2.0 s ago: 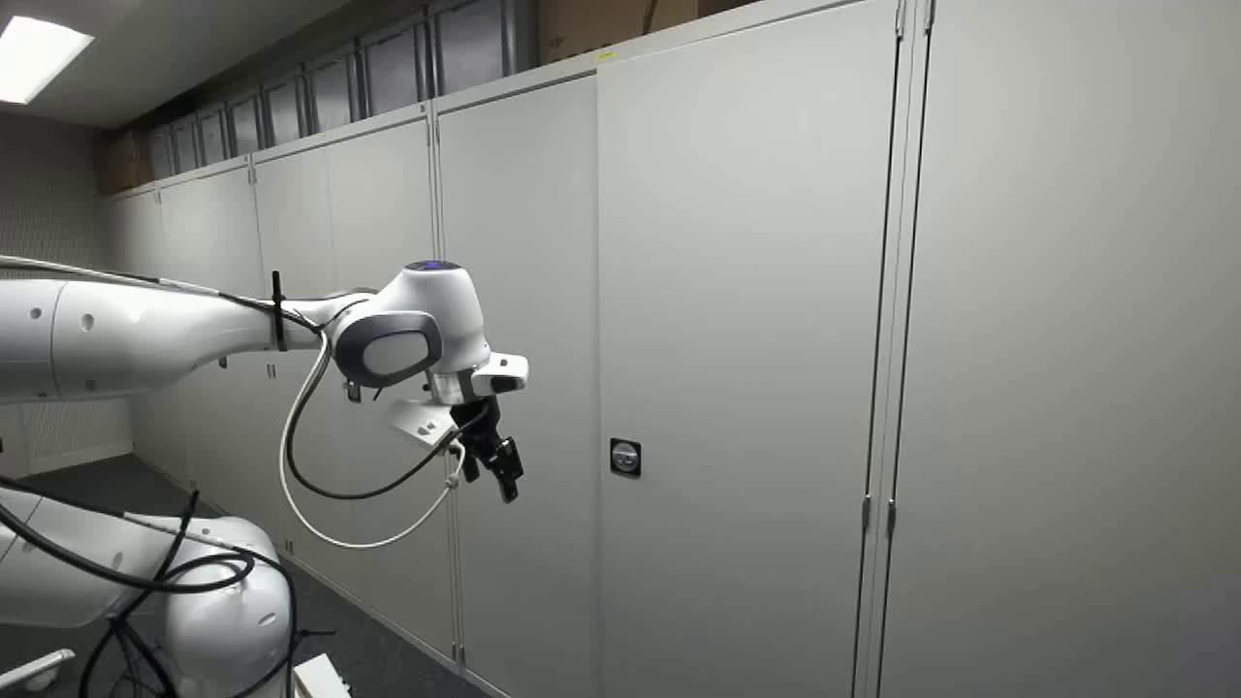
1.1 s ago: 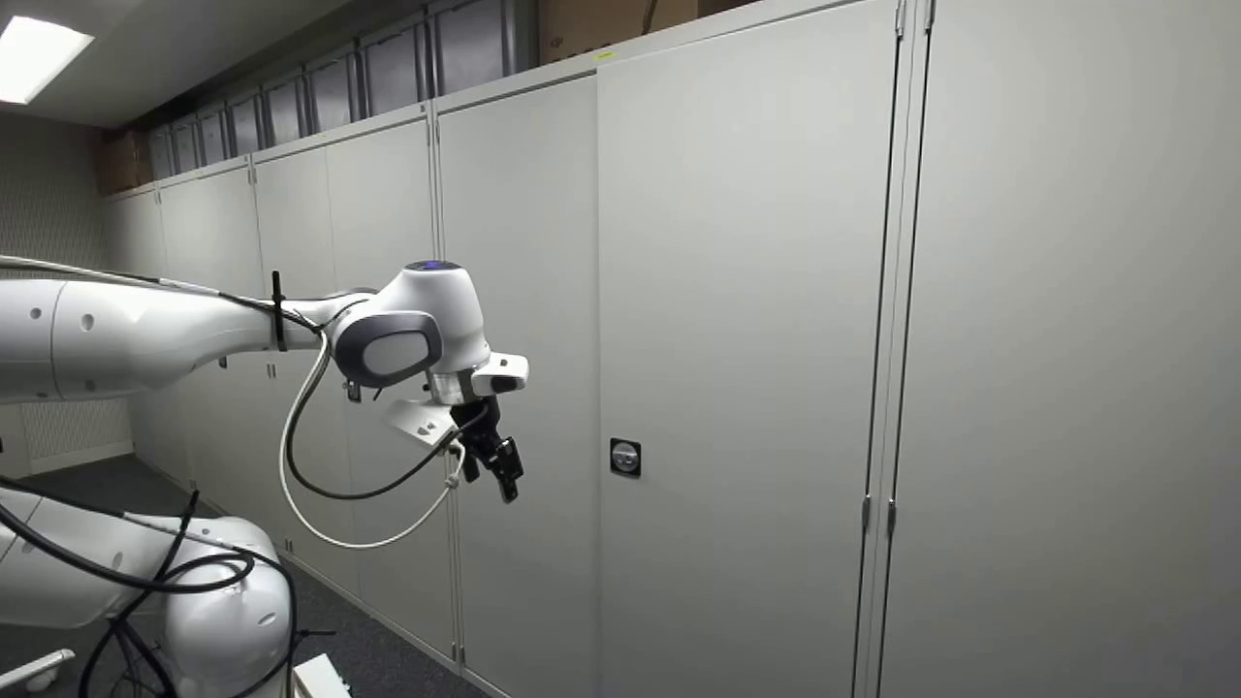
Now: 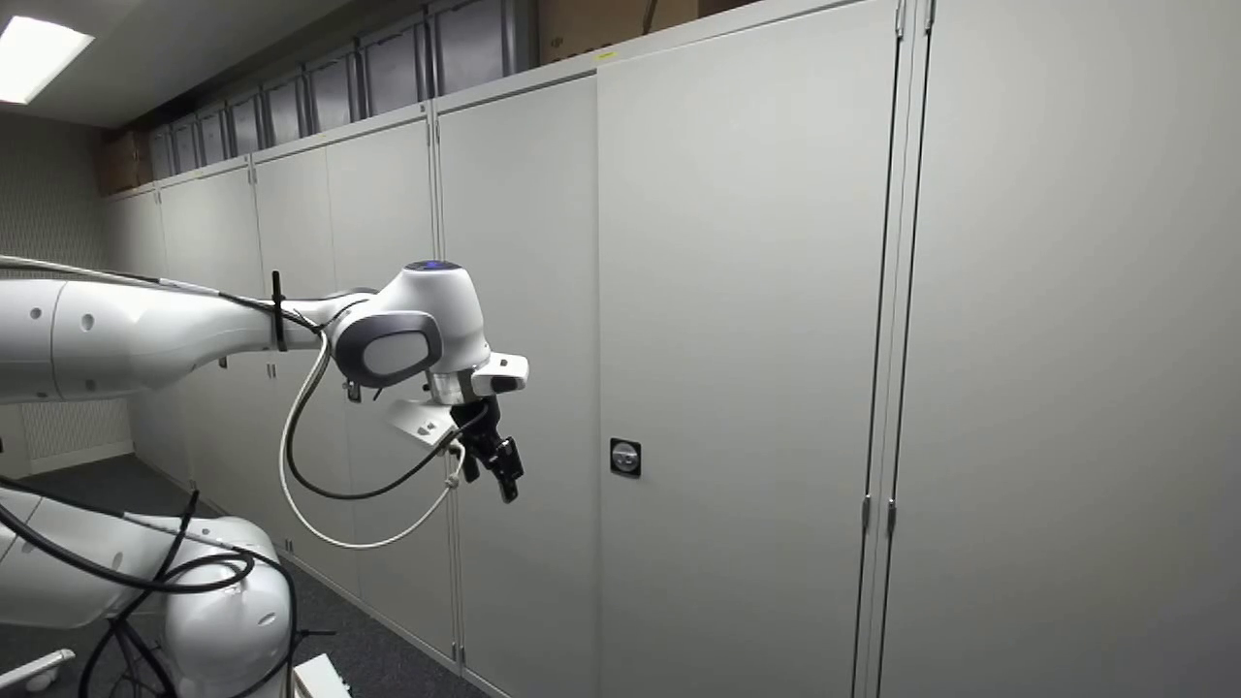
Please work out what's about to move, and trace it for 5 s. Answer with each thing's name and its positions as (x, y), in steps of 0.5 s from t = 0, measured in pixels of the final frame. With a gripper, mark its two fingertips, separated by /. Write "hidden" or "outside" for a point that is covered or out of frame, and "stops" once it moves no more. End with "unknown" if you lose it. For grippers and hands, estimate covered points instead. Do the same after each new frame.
gripper: (513, 500)/(478, 481) (513, 500)/(478, 481) (513, 500)/(478, 481) (516, 497)/(483, 477) (520, 493)/(494, 466) (523, 486)/(506, 453) (531, 481)/(521, 446) (543, 476)/(540, 438) (551, 482)/(550, 444) (560, 494)/(558, 457) (565, 494)/(562, 458)

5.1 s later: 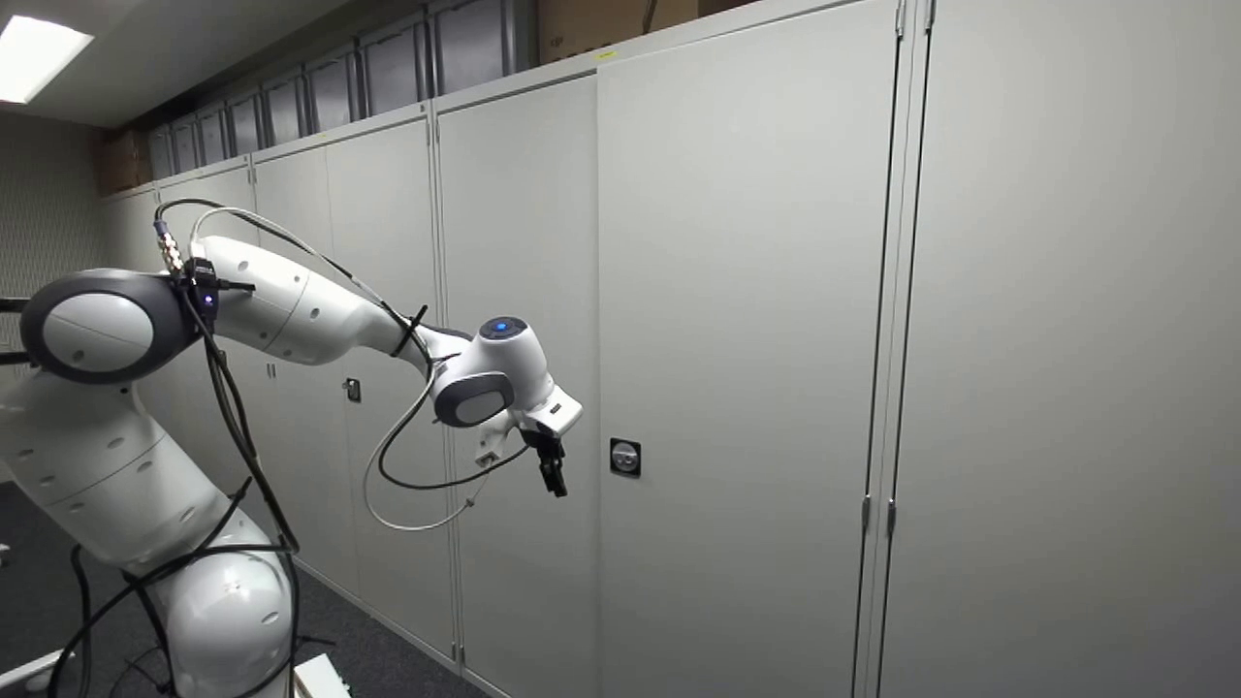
gripper: (565, 494)/(562, 458) (565, 493)/(563, 458) (573, 496)/(573, 460) (580, 492)/(583, 456) (581, 480)/(586, 443) (577, 471)/(584, 433) (578, 466)/(585, 427) (589, 469)/(594, 430) (598, 475)/(603, 437) stops

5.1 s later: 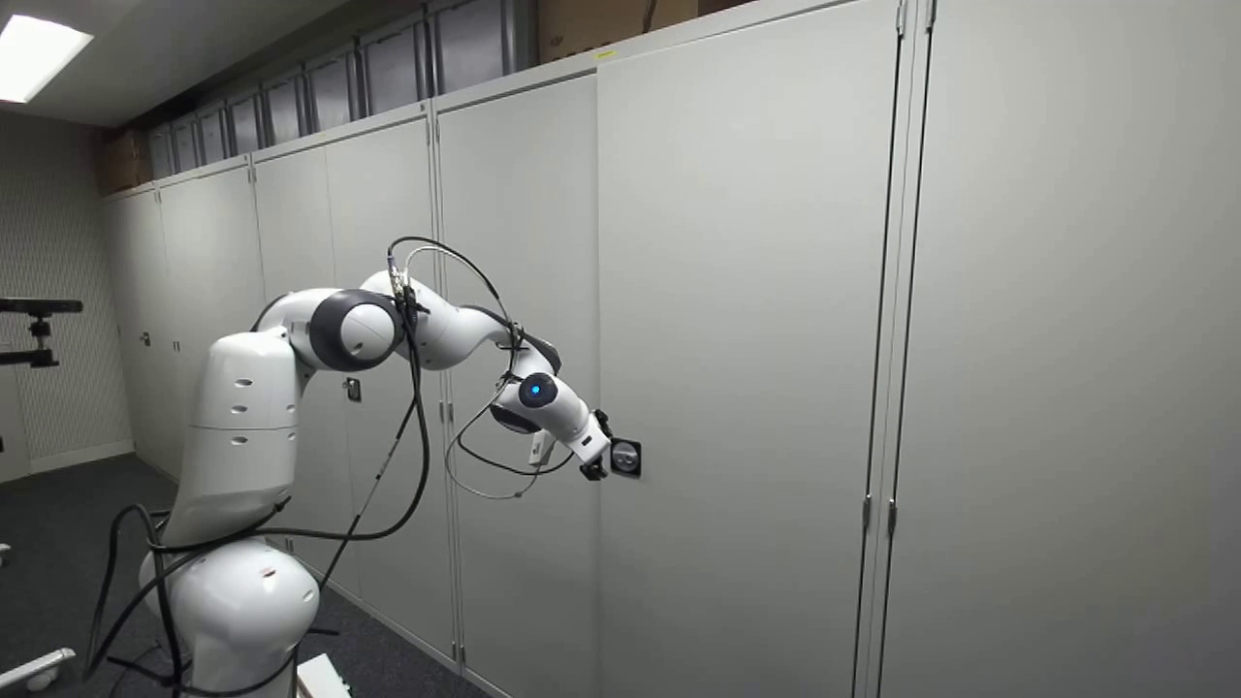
gripper: (606, 474)/(610, 438) (608, 473)/(612, 437) (608, 473)/(612, 437) (608, 473)/(612, 437) (605, 479)/(610, 443) (597, 476)/(601, 444) (602, 474)/(604, 457) (610, 479)/(612, 458) (618, 478)/(619, 457) stops

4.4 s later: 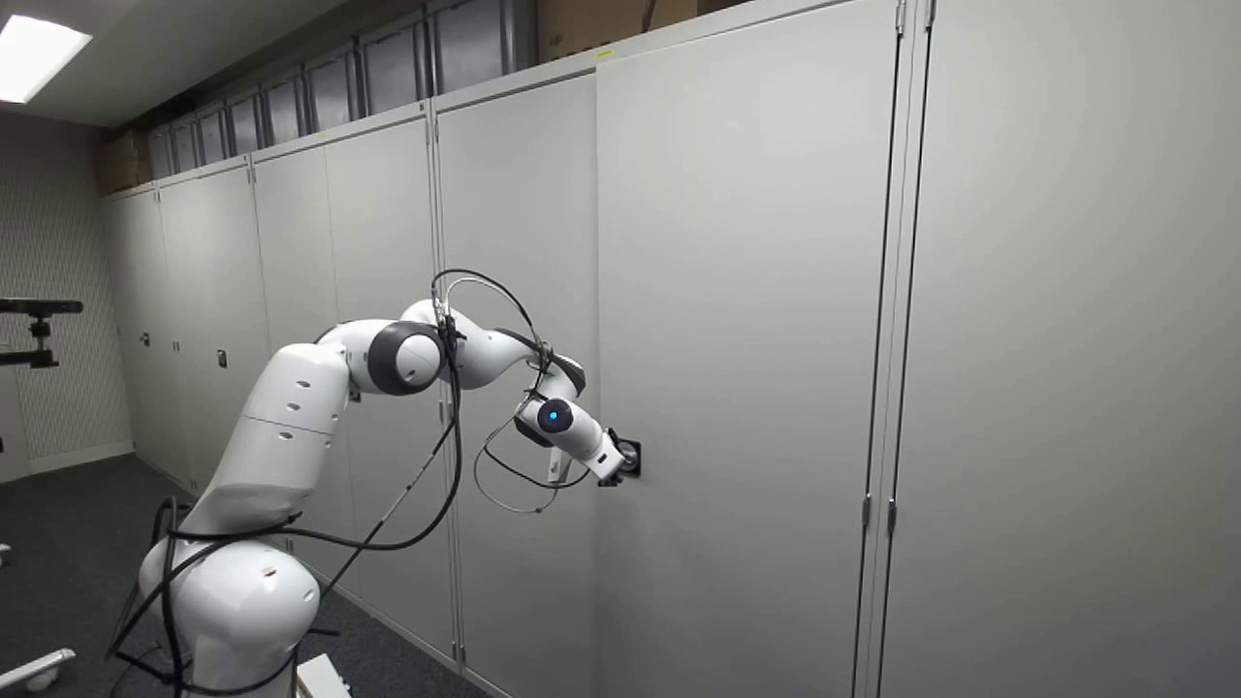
gripper: (621, 481)/(622, 459) (624, 481)/(624, 461) (624, 480)/(624, 460) (622, 477)/(622, 456) (625, 474)/(625, 453) (627, 470)/(627, 454) (627, 468)/(627, 452) (627, 466)/(626, 451) (626, 466)/(625, 450) (627, 464)/(627, 450) (627, 456)/(627, 451)

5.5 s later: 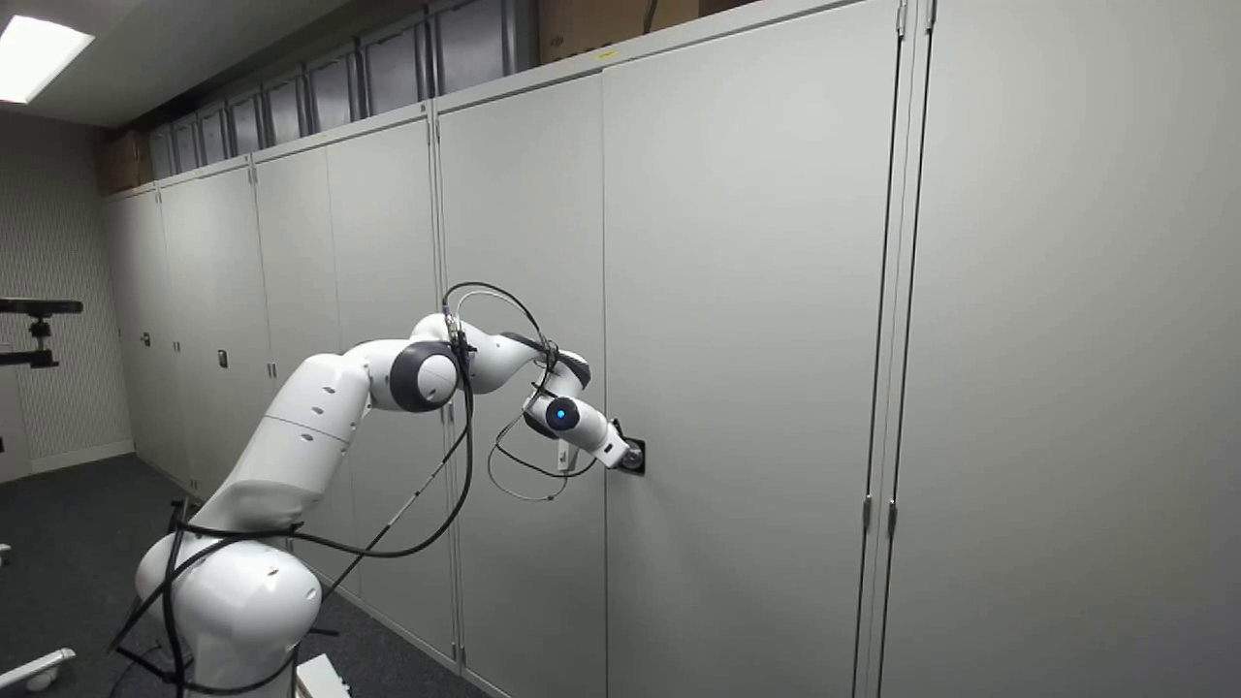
gripper: (626, 452)/(626, 452) (626, 461)/(626, 450) (624, 479)/(625, 450) (626, 477)/(627, 451) (628, 466)/(628, 450) stops

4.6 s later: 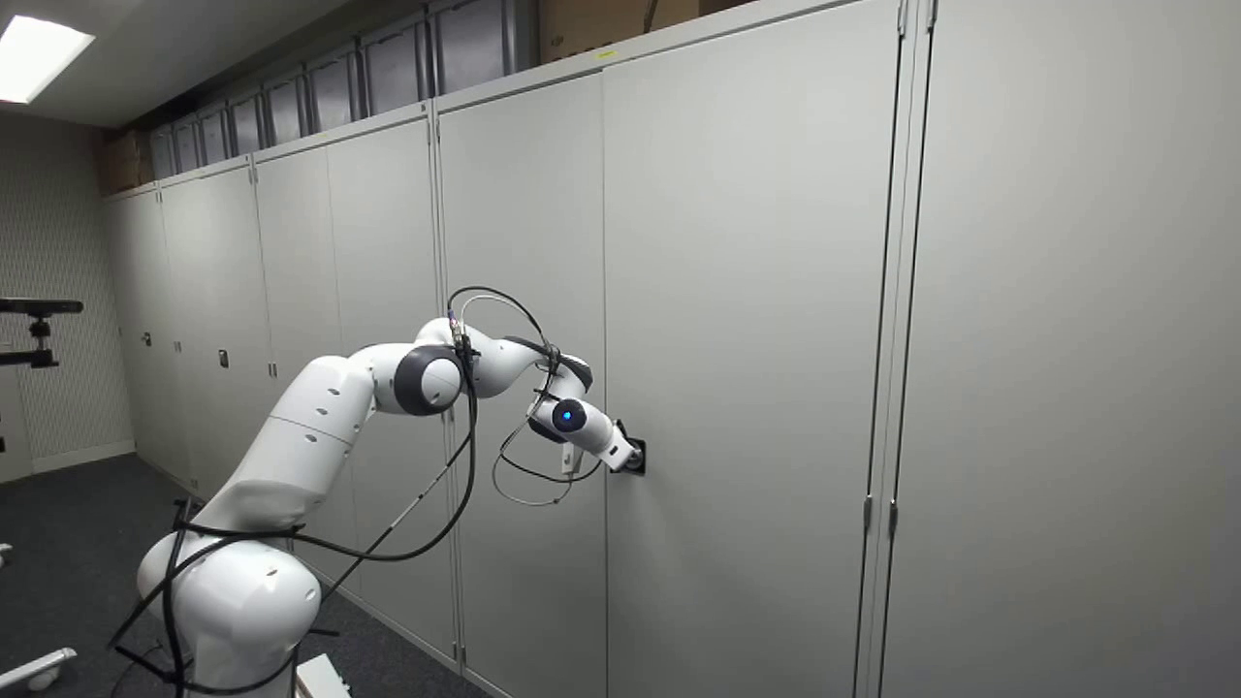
gripper: (630, 460)/(630, 450) (630, 460)/(629, 450) (629, 460)/(629, 450) (629, 461)/(629, 450) (629, 461)/(628, 450) (627, 469)/(627, 458) (627, 485)/(627, 474) (624, 476)/(623, 465) (625, 480)/(624, 456) stops

